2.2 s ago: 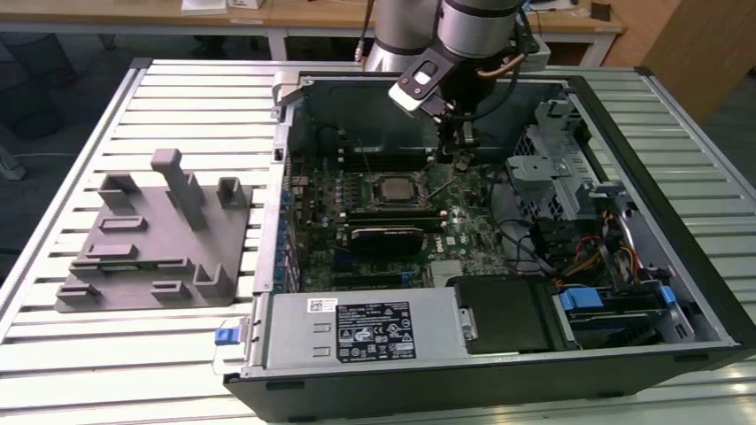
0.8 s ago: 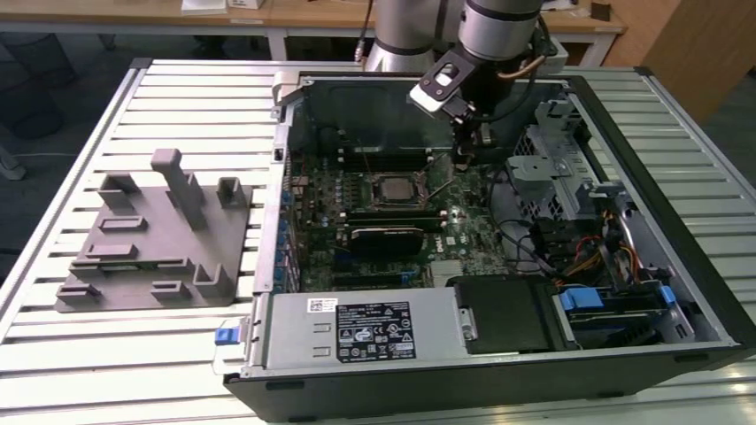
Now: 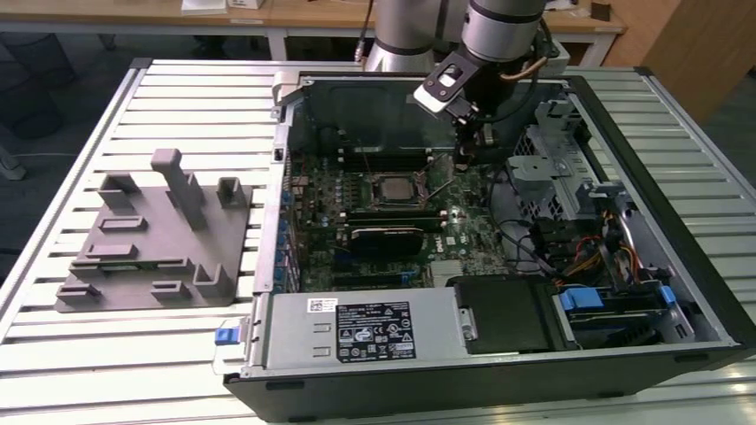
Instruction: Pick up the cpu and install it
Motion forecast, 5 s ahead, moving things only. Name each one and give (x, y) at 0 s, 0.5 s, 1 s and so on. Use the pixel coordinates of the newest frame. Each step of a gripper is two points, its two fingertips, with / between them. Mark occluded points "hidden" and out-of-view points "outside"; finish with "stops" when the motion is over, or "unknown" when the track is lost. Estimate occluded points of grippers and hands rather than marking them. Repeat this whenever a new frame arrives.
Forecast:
gripper: (459, 166)/(459, 165) (460, 166)/(460, 166) (460, 169)/(459, 168) (459, 171)/(459, 171) (457, 171)/(457, 171) (455, 171)/(455, 171) (452, 172)/(452, 171) (448, 172)/(448, 171) (445, 172)/(445, 172) (441, 172)/(441, 172) (437, 173)/(437, 173)

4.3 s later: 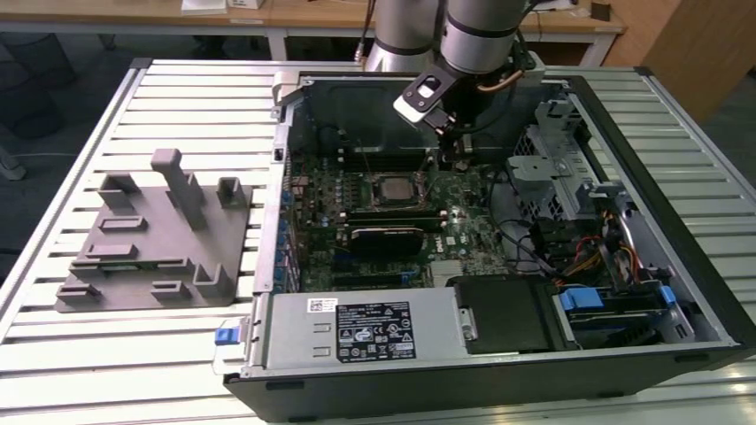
metal CPU socket load plate: (429, 171) (427, 171) (424, 171) (422, 170) (419, 171) (415, 172) (399, 183) stops
gripper: (442, 172)/(442, 172) (438, 173)/(438, 173) (436, 174)/(435, 174) (433, 175)/(433, 175) (432, 176)/(432, 176) (431, 177)/(430, 177) (429, 178)/(429, 177) (427, 178)/(427, 178) (424, 179)/(424, 179) (420, 180)/(420, 179) (413, 180)/(413, 180)

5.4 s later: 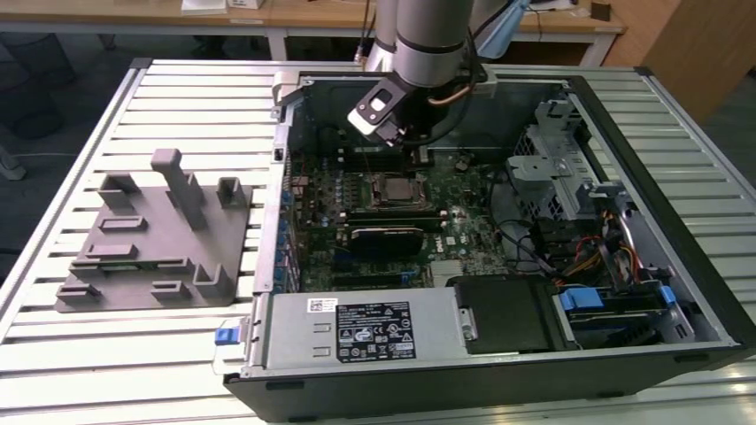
gripper: (408, 180)/(408, 180) (399, 180)/(399, 180) (392, 181)/(392, 181) (387, 182)/(387, 182) (384, 184)/(384, 184) (383, 186)/(383, 186) stops

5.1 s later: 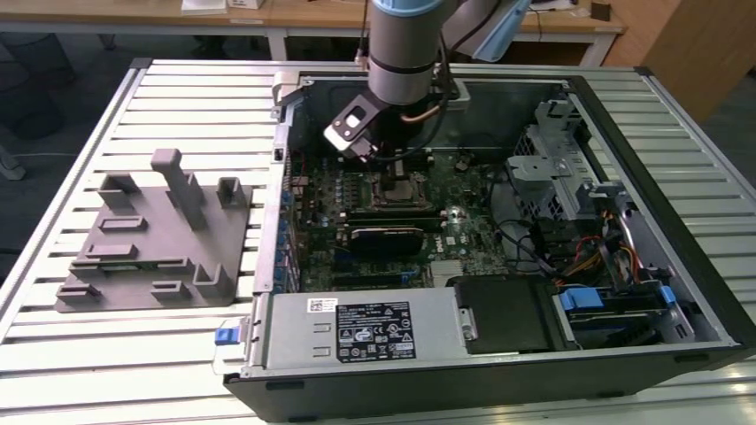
gripper: (387, 191)/(387, 191) (389, 191)/(389, 190) (390, 186)/(389, 186) (390, 182)/(390, 182) (390, 184)/(390, 184) (394, 184)/(394, 184) (397, 184)/(397, 184) stops

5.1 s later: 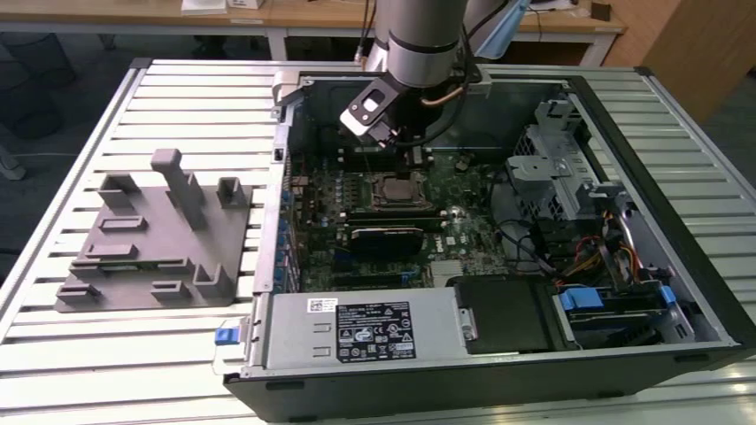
gripper: (401, 182)/(401, 181) (402, 177)/(402, 177) (403, 171)/(403, 171) (404, 165)/(404, 164) stops

